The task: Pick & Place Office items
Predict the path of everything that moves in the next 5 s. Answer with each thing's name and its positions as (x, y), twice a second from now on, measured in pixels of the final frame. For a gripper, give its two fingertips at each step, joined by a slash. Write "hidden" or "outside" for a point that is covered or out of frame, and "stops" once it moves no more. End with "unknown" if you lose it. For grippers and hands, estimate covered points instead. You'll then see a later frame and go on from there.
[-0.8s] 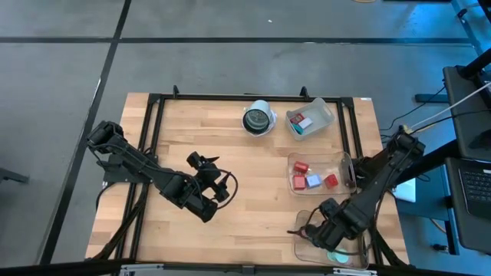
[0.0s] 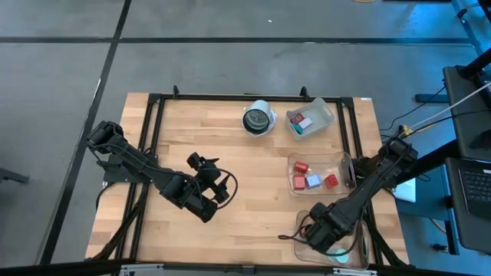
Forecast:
robot's left gripper: (219, 159)/(230, 173) (219, 159)/(230, 173) (219, 159)/(230, 173) (219, 159)/(230, 173) (219, 159)/(230, 173) (222, 158)/(233, 173) (224, 162)/(230, 179) (197, 144)/(207, 161) (191, 137)/(201, 154) (191, 135)/(202, 151) (179, 129)/(191, 144)
robot's right gripper: (333, 236)/(340, 228) (336, 239)/(341, 229) (338, 236)/(343, 226) (339, 235)/(343, 225) (338, 236)/(343, 224) (337, 235)/(344, 221) (308, 186)/(314, 171) (319, 154)/(326, 141) (311, 164)/(316, 151) (303, 170)/(304, 156) (298, 161)/(300, 148)

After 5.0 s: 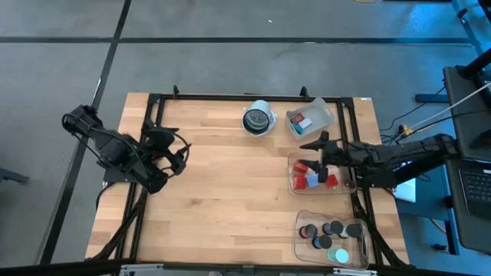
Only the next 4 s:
robot's left gripper: (179, 129)/(191, 144) (175, 125)/(187, 140) (168, 123)/(178, 135) (181, 135)/(182, 148) (186, 131)/(188, 144) (190, 129)/(193, 144) (181, 119)/(190, 129) stops
robot's right gripper: (298, 161)/(300, 148) (297, 161)/(299, 149) (297, 155)/(301, 144) (301, 142)/(308, 133) (305, 137)/(313, 129) (306, 137)/(315, 130) (306, 138)/(314, 131) (300, 149)/(306, 140) (300, 150)/(306, 140)

